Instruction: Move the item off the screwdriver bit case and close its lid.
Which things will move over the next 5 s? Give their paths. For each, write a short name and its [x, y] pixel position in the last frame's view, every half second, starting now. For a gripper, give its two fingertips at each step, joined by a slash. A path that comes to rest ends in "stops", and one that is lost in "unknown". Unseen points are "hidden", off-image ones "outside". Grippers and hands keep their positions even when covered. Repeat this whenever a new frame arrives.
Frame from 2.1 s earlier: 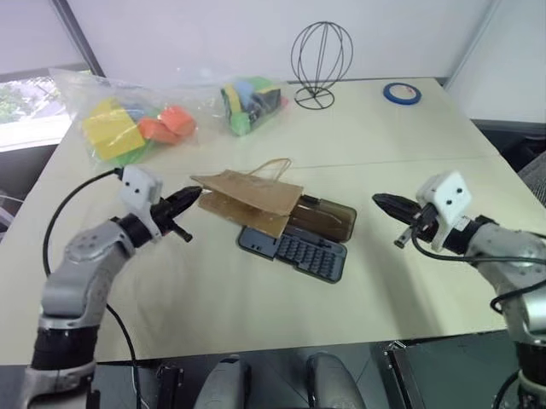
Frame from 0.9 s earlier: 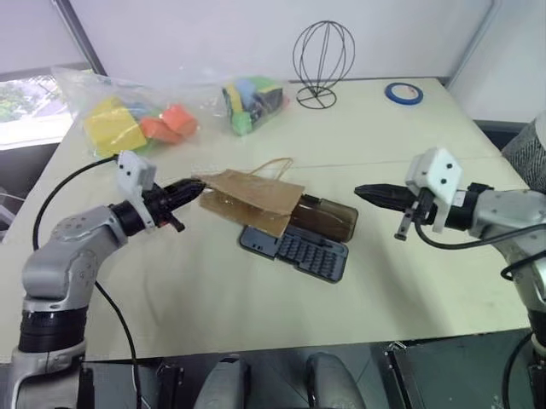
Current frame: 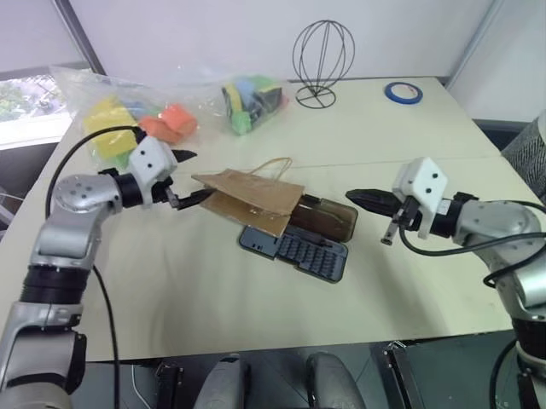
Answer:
brown paper bag: [251, 199] [251, 199] [251, 199] [245, 198] [206, 204] [112, 218] [73, 226] stops
left gripper: [197, 154]/[215, 190] [214, 153]/[219, 193] [228, 165]/[231, 201] [227, 191]/[225, 196] [185, 204]/[185, 208] [90, 227]/[93, 230] [41, 230]/[65, 239] [52, 211]/[103, 226] [106, 181]/[156, 187] [209, 194]/[233, 217] [215, 190]/[238, 214]
right gripper: [347, 193]/[346, 195] [345, 193]/[343, 195] [346, 191]/[345, 193] [346, 190]/[345, 193] [337, 191]/[335, 194] [307, 197]/[305, 200] [300, 200]/[298, 202] [301, 201]/[300, 204] [301, 199]/[300, 203] [351, 170]/[330, 196] [354, 179]/[337, 204]

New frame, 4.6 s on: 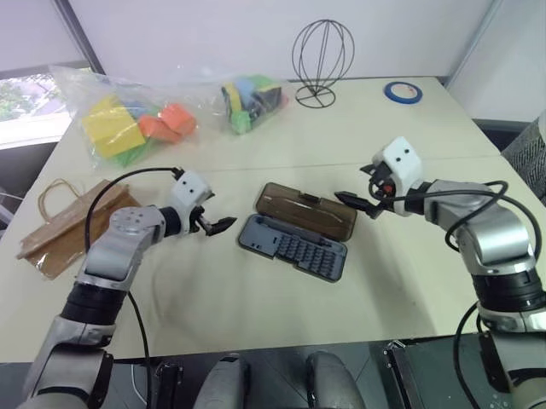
screwdriver bit case with tinted lid: [297, 233] [297, 233] [294, 234] [282, 242] [269, 251] [261, 257] stops
left gripper: [215, 194]/[237, 218] [216, 189]/[238, 213] [215, 185]/[238, 209] [213, 176]/[236, 199] [211, 169]/[235, 191] [212, 173]/[235, 195] [215, 177]/[238, 200] [222, 194]/[239, 213] [232, 231]/[238, 238] [237, 269]/[239, 272] [238, 272]/[239, 275]
right gripper: [359, 169]/[334, 193] [352, 181]/[338, 207] [345, 191]/[340, 213] [332, 201]/[328, 213] [317, 210]/[314, 213] [299, 210]/[297, 213] [304, 201]/[300, 225] [310, 192]/[303, 228] [318, 180]/[304, 215] [309, 181]/[297, 216] [292, 187]/[280, 219]

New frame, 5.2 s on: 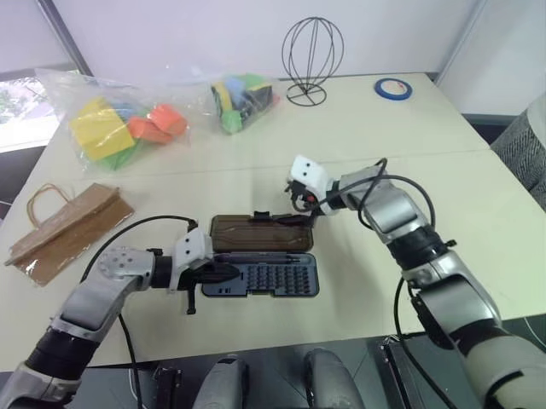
screwdriver bit case with tinted lid: [261, 256] [260, 256] [258, 253] [256, 246] [254, 245] [253, 245] [253, 245] [257, 247] [261, 258] [262, 267] [260, 267]
left gripper: [239, 271]/[240, 273] [239, 270]/[240, 273] [235, 267]/[236, 269] [238, 260]/[238, 262] [226, 201]/[227, 204] [197, 180]/[199, 182] [216, 199]/[218, 201] [219, 204]/[220, 207] [213, 226]/[215, 228] [221, 233]/[222, 235] [248, 220]/[249, 223]
right gripper: [285, 190]/[273, 220] [286, 208]/[282, 219] [290, 216]/[288, 220] [284, 204]/[284, 206] [281, 200]/[281, 202] [281, 199]/[281, 202] [282, 196]/[281, 206] [303, 177]/[297, 220] [357, 173]/[342, 216] [320, 194]/[304, 227] [276, 264]/[272, 272]

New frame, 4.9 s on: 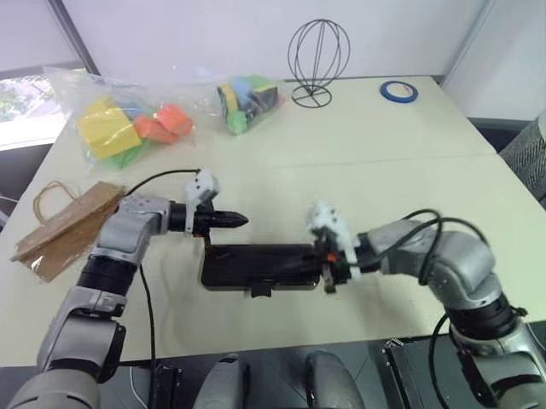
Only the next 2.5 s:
left gripper: [247, 219]/[248, 222] [252, 225]/[253, 228] [257, 232]/[258, 234] [257, 233]/[258, 236] [254, 232]/[255, 235] [243, 221]/[244, 223]
right gripper: [277, 262]/[273, 271] [269, 270]/[266, 276] [260, 277]/[259, 282] [268, 277]/[268, 280] [295, 268]/[295, 270] [318, 270]/[317, 273]

